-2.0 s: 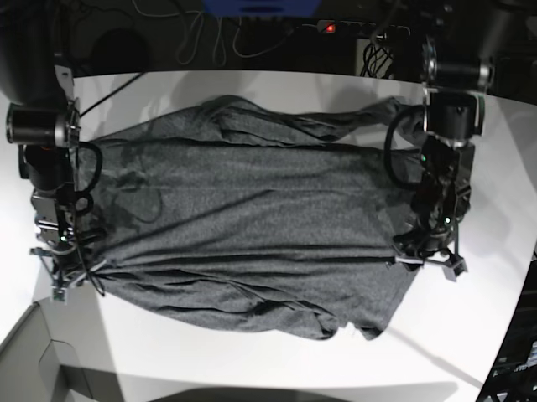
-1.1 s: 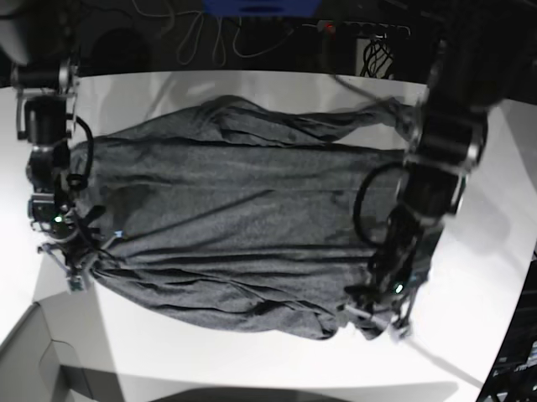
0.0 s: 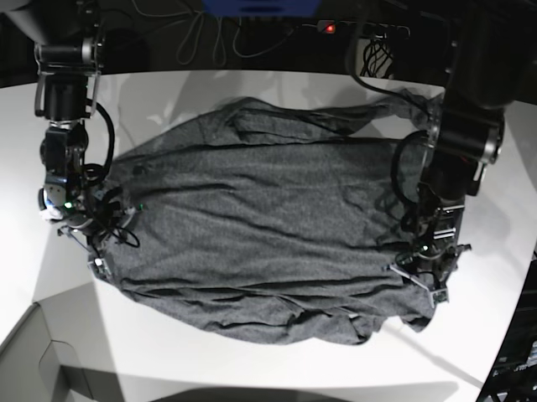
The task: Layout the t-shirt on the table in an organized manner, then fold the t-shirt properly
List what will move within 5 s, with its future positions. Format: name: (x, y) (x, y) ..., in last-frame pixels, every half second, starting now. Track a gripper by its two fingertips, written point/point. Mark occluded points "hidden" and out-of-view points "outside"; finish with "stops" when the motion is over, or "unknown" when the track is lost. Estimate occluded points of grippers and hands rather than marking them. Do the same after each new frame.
robot's left gripper: (428, 275)/(411, 279) (454, 286)/(439, 295) (466, 292)/(451, 304) (486, 198)/(475, 211) (473, 216)/(463, 230) (508, 229)/(499, 244) (483, 138)/(474, 151) (470, 120)/(460, 133) (449, 124)/(448, 125) (441, 164)/(440, 165) (433, 248)/(432, 247)
robot's right gripper: (124, 234)/(123, 235) (118, 248)/(116, 248) (92, 270)/(91, 271) (109, 195)/(108, 196) (138, 141)/(126, 144) (147, 144)/(134, 147) (141, 151)/(128, 154) (140, 149)/(128, 152) (140, 145)/(128, 148) (138, 147)/(125, 150) (137, 152)/(125, 155)

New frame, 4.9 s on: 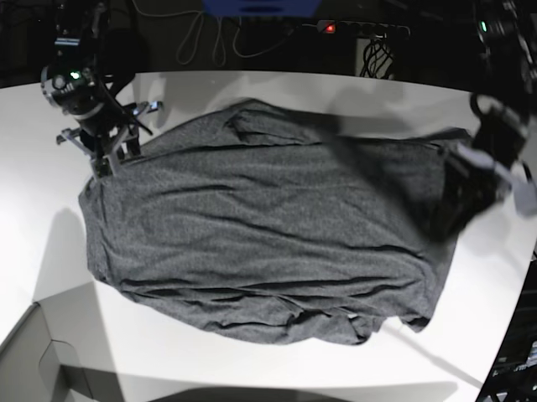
robot's left gripper: (437, 230)/(436, 230) (455, 287)/(454, 287) (508, 182)/(508, 183) (485, 153)/(484, 154) (419, 205)/(418, 204) (346, 170)/(345, 169) (423, 146)/(423, 145) (476, 227)/(476, 226) (397, 265)/(396, 263) (352, 245)/(351, 244) (382, 184)/(382, 182)
robot's right gripper: (137, 150)/(125, 153) (134, 152)/(121, 155) (136, 161)/(124, 165) (146, 151)/(133, 154) (142, 160)/(130, 163) (136, 171)/(124, 174) (140, 173)/(127, 176) (144, 179)/(131, 182) (144, 179)/(131, 182) (139, 180)/(126, 183) (140, 185)/(127, 188)

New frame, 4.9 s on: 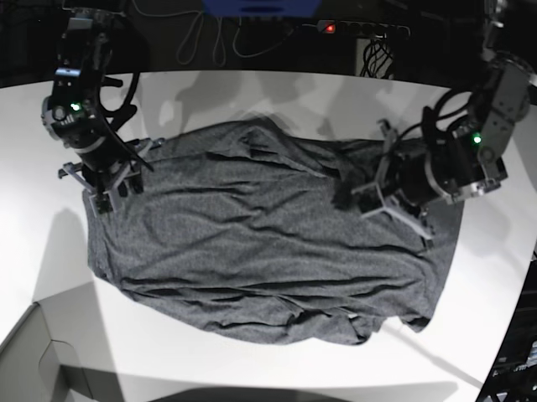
robot's left gripper: (363, 198)/(363, 196) (448, 178)/(448, 177) (458, 222)/(459, 220) (442, 260)/(450, 229) (417, 258)/(423, 215) (405, 238)/(388, 199) (456, 218)/(430, 210) (435, 231)/(411, 232) (424, 225)/(400, 221) (433, 217)/(409, 212) (431, 209)/(402, 203)
robot's right gripper: (140, 186)/(127, 190) (140, 185)/(127, 188) (144, 190)/(131, 193) (143, 190)/(130, 193) (143, 195)/(130, 198) stops

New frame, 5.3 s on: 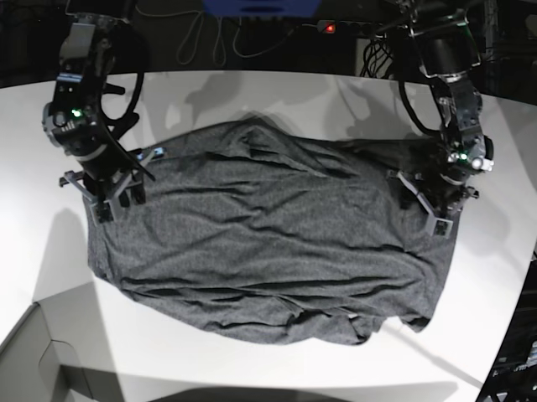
gray long-sleeved t-shirt: (276, 229) (276, 229) (276, 229) (276, 229) (276, 229) (281, 229) (291, 229) (298, 229) (291, 227) (279, 222) (273, 220)
robot's left gripper: (421, 209)/(401, 204) (434, 227)/(434, 227) (426, 224)/(421, 223) (424, 208)/(409, 204) (427, 206)/(427, 206) (486, 208)/(485, 208) outside (524, 145)/(524, 145) (500, 110)/(499, 110) (488, 112)/(488, 112) (482, 118)/(481, 118)
robot's right gripper: (142, 197)/(129, 200) (142, 197)/(129, 200) (142, 197)/(129, 200) (142, 197)/(129, 200) (142, 197)/(129, 200) (141, 197)/(128, 200) (150, 197)/(137, 201) (170, 169)/(158, 172) (141, 177)/(130, 178) (112, 172)/(101, 172) (99, 169)/(88, 169)

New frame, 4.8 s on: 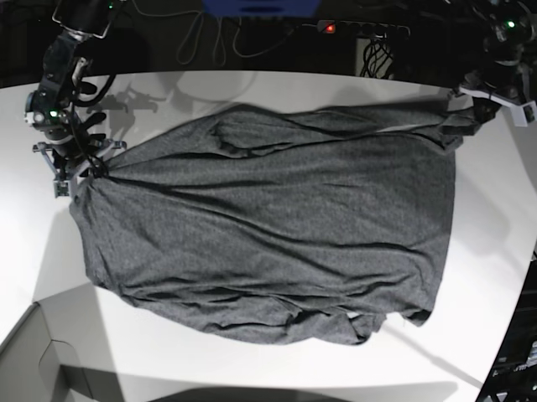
robot's left gripper: (481, 118)/(480, 119) (487, 116)/(479, 119) outside/(521, 139) (475, 191)/(457, 201) (447, 199)/(429, 207) (439, 207)/(438, 207) (462, 258)/(461, 258) (462, 275)/(462, 275) (483, 257)/(463, 269) (462, 187)/(441, 200) (470, 179)/(450, 191)
robot's right gripper: (99, 169)/(88, 168) (99, 169)/(87, 169) (99, 169)/(88, 169) (99, 175)/(87, 175) (100, 180)/(88, 180) (99, 180)/(88, 180) (104, 181)/(92, 181) (104, 181)/(92, 181) (104, 184)/(92, 184) (94, 211)/(82, 211) (150, 250)/(138, 254)

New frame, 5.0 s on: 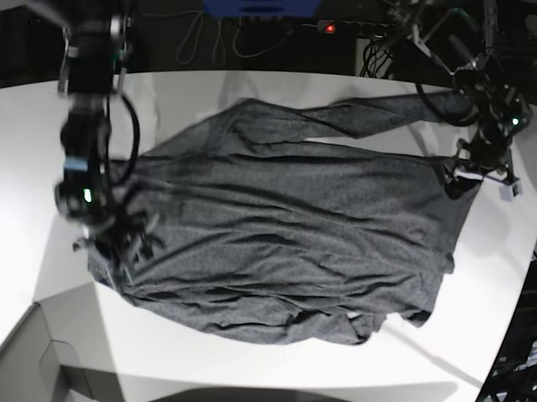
robot's left gripper: (470, 179)/(450, 191) (472, 178)/(451, 190) (478, 166)/(460, 178) (484, 161)/(465, 172) (499, 197)/(479, 209) (439, 314)/(413, 319) (421, 300)/(421, 300) (411, 276)/(410, 276) (423, 275)/(422, 275) (430, 273)/(430, 273) (441, 311)/(441, 311)
robot's right gripper: (150, 250)/(138, 254) (152, 279)/(145, 279) (116, 278)/(115, 278) (114, 289)/(112, 289) (107, 293)/(106, 293) (125, 234)/(123, 233) (128, 199)/(126, 200) (177, 188)/(175, 189) (160, 162)/(158, 163) (133, 153)/(132, 153) (128, 158)/(126, 159)

